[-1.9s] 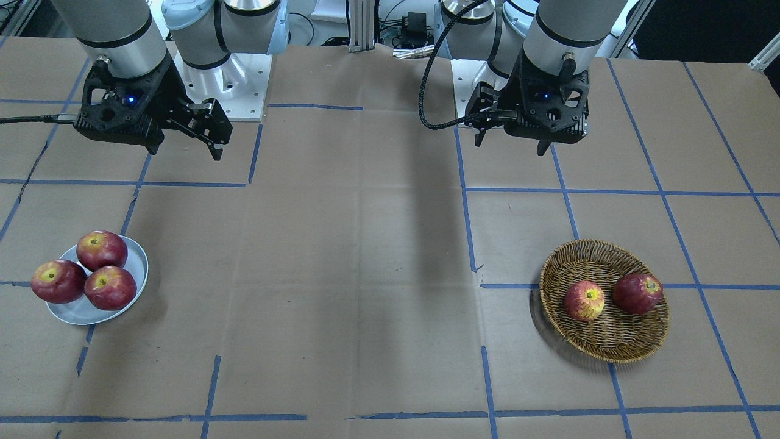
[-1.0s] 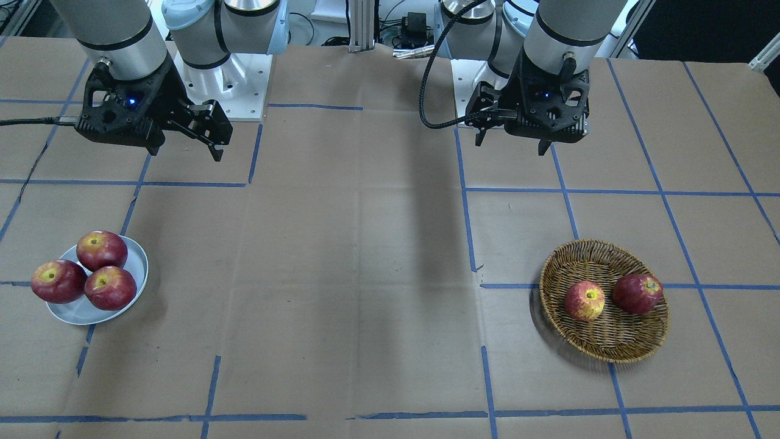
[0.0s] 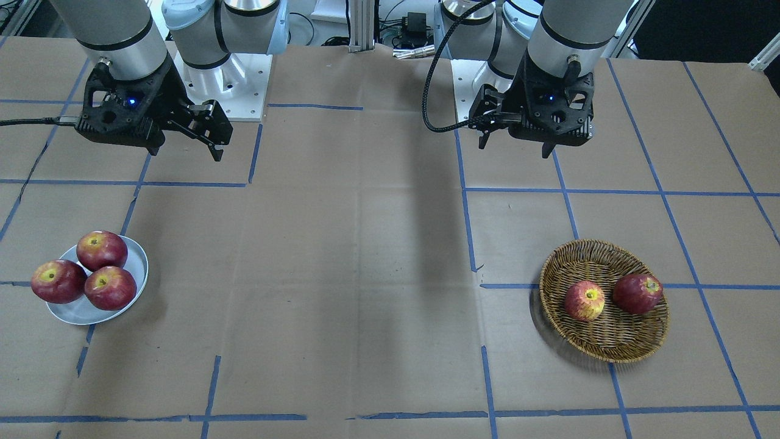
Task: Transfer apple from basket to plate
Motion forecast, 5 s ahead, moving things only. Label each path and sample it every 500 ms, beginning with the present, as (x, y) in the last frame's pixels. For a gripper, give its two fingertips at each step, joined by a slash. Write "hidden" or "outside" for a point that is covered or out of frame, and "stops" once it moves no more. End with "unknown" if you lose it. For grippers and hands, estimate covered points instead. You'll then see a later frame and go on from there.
red-yellow apple: (585, 300) (585, 300) (585, 300) (585, 300) (585, 300) (585, 300) (587, 303) (557, 303) (480, 299) (403, 294) (355, 291)
robot's left gripper: (541, 154)/(484, 146) (557, 158)/(500, 157) (593, 220)/(539, 210) (600, 284)/(551, 269) (609, 296)/(564, 282) (602, 305)/(559, 291) (597, 308)/(562, 297) (594, 308)/(568, 302) (505, 294)/(478, 293) (398, 295)/(371, 297) (364, 288)/(339, 294)

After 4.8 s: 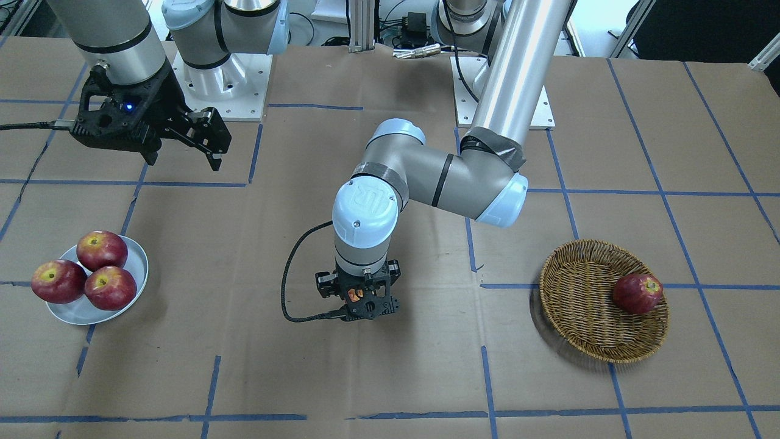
robot's left gripper: (370, 292)/(344, 296) (362, 285)/(337, 293) (366, 281)/(342, 291) (371, 278)/(342, 290) (392, 271)/(350, 289) (455, 218)/(405, 232) (507, 158)/(451, 157) (525, 142)/(468, 133) (543, 149)/(489, 142) (552, 152)/(497, 148) (543, 152)/(489, 146)
robot's right gripper: (216, 166)/(157, 161) (216, 166)/(157, 161) (216, 166)/(157, 161) (216, 166)/(157, 161) (216, 166)/(157, 161) (218, 168)/(159, 163) (267, 194)/(210, 192) (355, 232)/(302, 228) (379, 266)/(331, 262) (376, 279)/(333, 276) (377, 282)/(334, 278)

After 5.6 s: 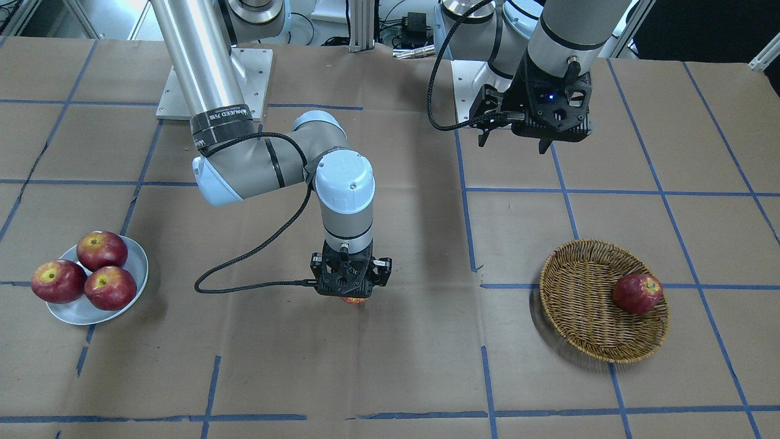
red-yellow apple: (353, 284) (284, 271) (174, 251) (101, 243) (85, 251) (68, 259) (69, 263) (73, 261) stops
robot's right gripper: (368, 289)/(339, 286) (324, 278)/(291, 276) (196, 248)/(160, 250) (100, 243)/(64, 247) (90, 265)/(55, 270) (88, 266)/(53, 271) (91, 267)/(55, 272) (89, 265)/(34, 272) (66, 260)/(4, 269) (113, 226)/(47, 231) (188, 184)/(125, 186)

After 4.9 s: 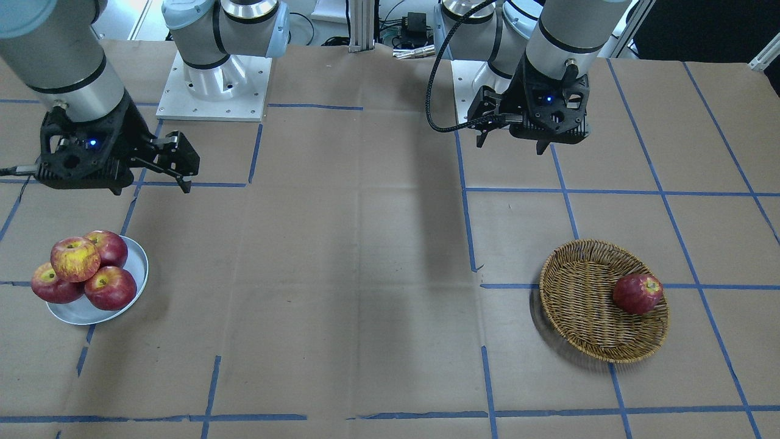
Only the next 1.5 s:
robot's right gripper: (184, 189)/(121, 192) (204, 152)/(141, 154) (221, 146)/(158, 149) (220, 146)/(157, 149)

